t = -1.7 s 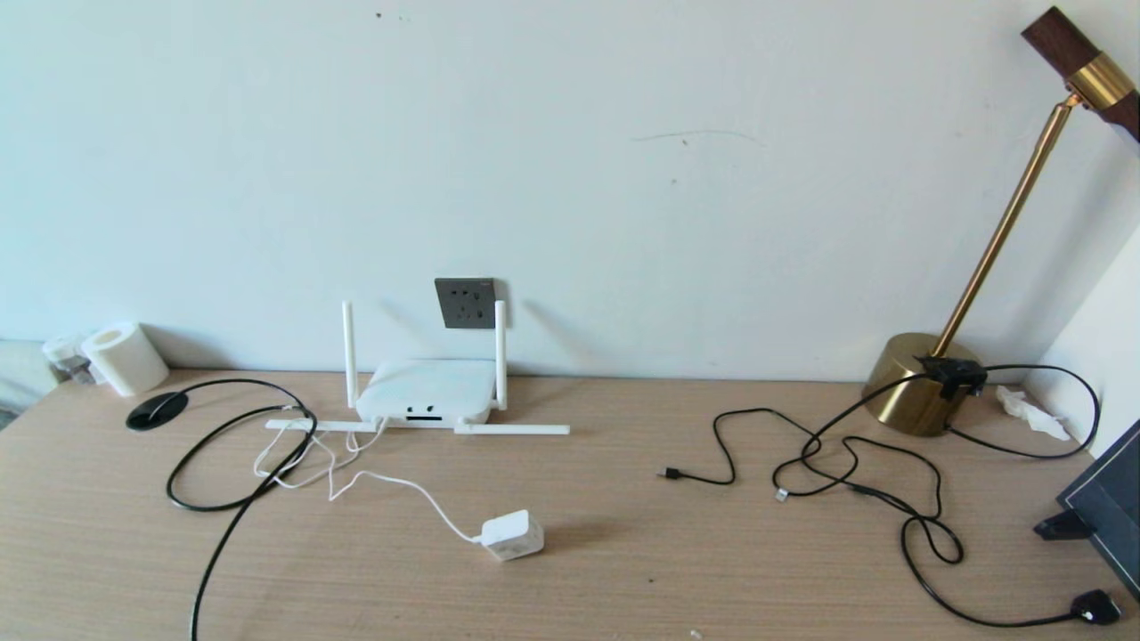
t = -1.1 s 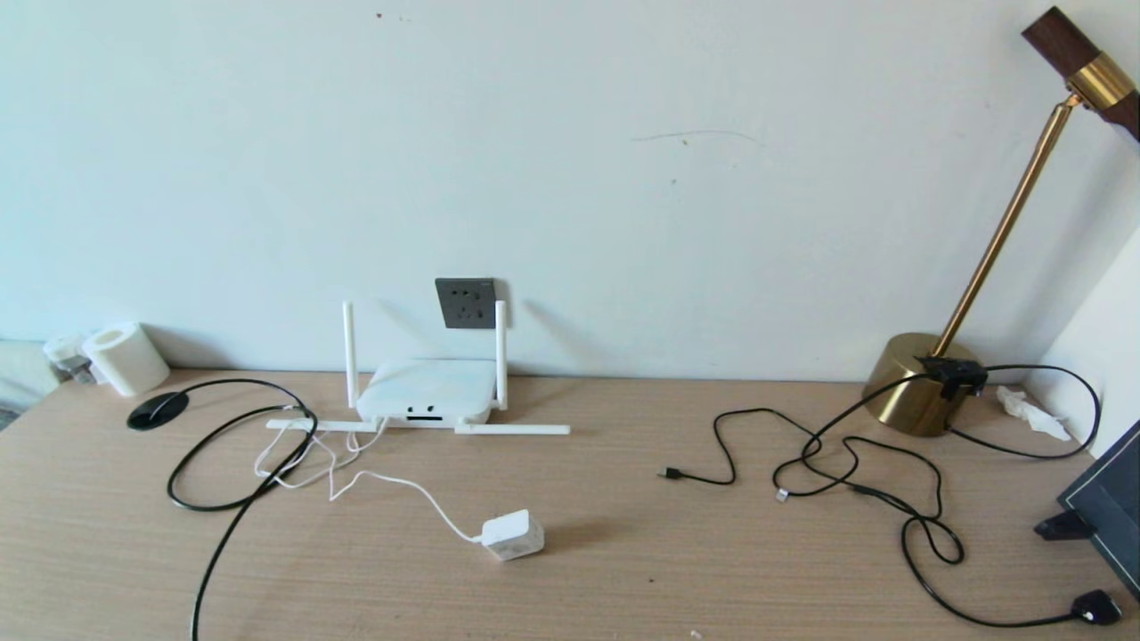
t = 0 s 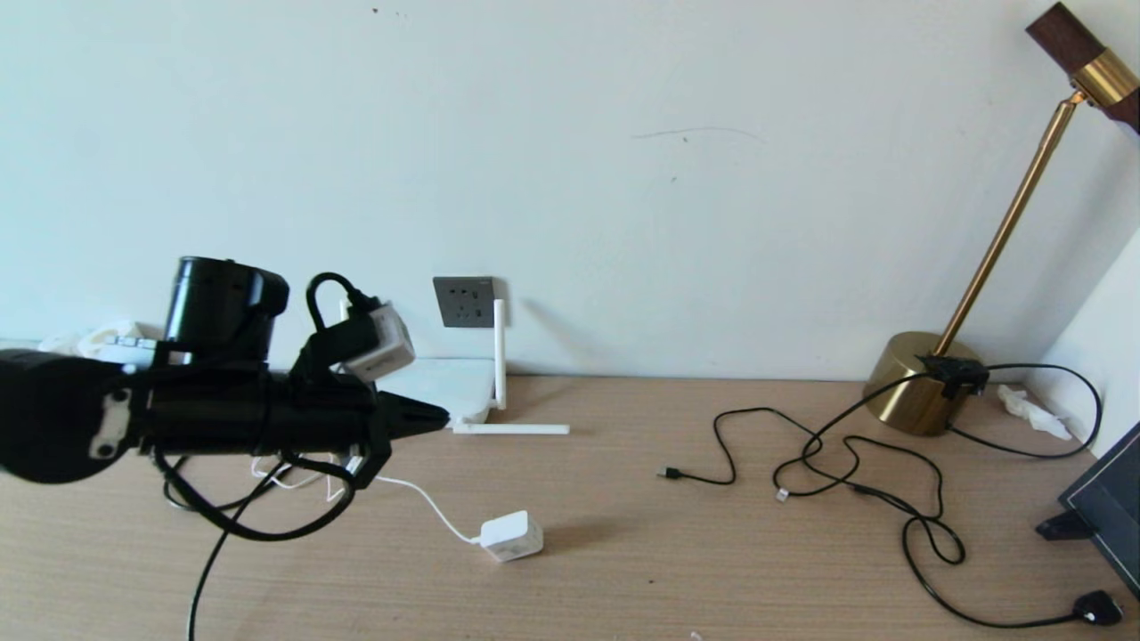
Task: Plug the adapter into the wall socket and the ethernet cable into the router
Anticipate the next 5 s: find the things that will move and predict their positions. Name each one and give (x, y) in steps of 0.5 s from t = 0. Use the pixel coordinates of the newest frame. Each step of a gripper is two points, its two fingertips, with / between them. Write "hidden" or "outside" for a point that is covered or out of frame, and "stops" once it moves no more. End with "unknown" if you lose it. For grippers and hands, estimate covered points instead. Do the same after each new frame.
white power adapter: (511, 536) (511, 536) (511, 536) (511, 536) (511, 536) (511, 536) (511, 536) (512, 532) (506, 519) (466, 494) (419, 440)
robot's left gripper: (439, 413)/(440, 416) (471, 471)/(470, 474) (476, 459)/(467, 504) (500, 468)/(487, 540) (517, 472)/(513, 550) (520, 484)/(518, 565) (523, 488)/(522, 569) (528, 509)/(528, 544) (527, 517)/(527, 540) (480, 477)/(482, 502) (407, 379)/(413, 393)

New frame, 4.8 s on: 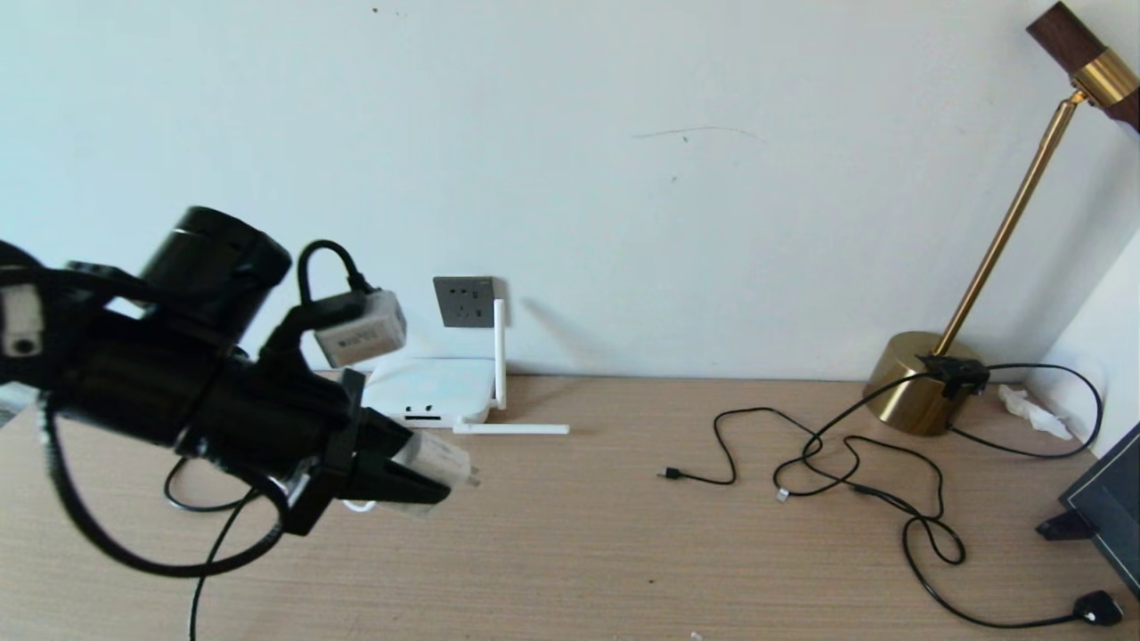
white power adapter: (424, 474) (412, 390) (401, 307) (419, 316) (430, 326) (432, 324) (435, 326) (438, 322) (441, 315) stops
robot's left gripper: (444, 453)/(447, 480) (322, 222)/(324, 201) (389, 286)/(405, 278) (417, 307)/(438, 307) (438, 323)/(458, 327) (430, 320)/(450, 323) (434, 315)/(454, 317) (439, 314)/(459, 315) (442, 308)/(462, 309) (446, 302)/(466, 303) (453, 305)/(472, 306)

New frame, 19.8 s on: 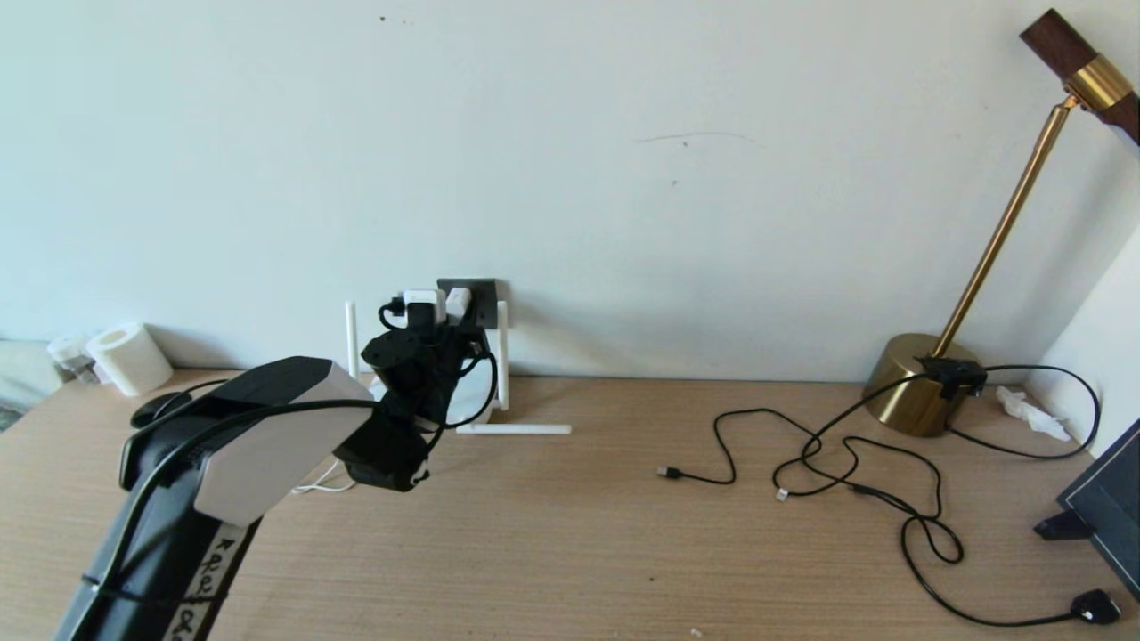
robot's left gripper: (451, 308)/(469, 309) (451, 307)/(469, 309) (440, 302)/(479, 305) (429, 294)/(480, 297) (411, 285)/(474, 289) (394, 268)/(452, 273) (353, 196)/(356, 196) outside outside outside outside

